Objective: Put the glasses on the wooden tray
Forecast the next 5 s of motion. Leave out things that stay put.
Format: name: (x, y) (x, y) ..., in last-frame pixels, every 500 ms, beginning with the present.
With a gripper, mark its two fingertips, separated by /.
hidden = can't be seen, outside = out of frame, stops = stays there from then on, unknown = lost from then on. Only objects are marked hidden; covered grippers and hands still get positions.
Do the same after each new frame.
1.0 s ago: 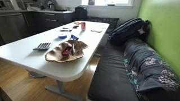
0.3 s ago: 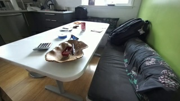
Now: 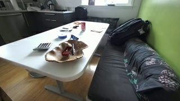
blue-lensed sunglasses: (75, 37) (75, 37) (75, 37) (75, 37) (75, 37) (75, 37) (75, 37) (75, 37) (75, 37) (75, 37) (75, 33)
gripper: outside outside (55, 11)/(45, 9) (63, 21)/(54, 19) (66, 18)/(57, 18) (73, 25)/(63, 26) (75, 30)/(66, 30) (74, 34)/(66, 34) (74, 35)/(69, 36) (74, 36)/(69, 37) (72, 36)/(71, 37)

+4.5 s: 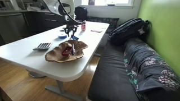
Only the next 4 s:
blue-lensed sunglasses: (75, 37) (75, 33) (76, 29) (73, 26) (69, 31) (67, 35) (67, 38) (66, 43) (66, 46)
gripper: (73, 36)/(69, 37) (72, 36)/(71, 37) (73, 30)/(72, 30) (71, 25)/(70, 26) (67, 32)/(65, 32) (66, 32)/(65, 32) (66, 38)/(64, 38) (64, 43)/(63, 43) (65, 45)/(64, 45)

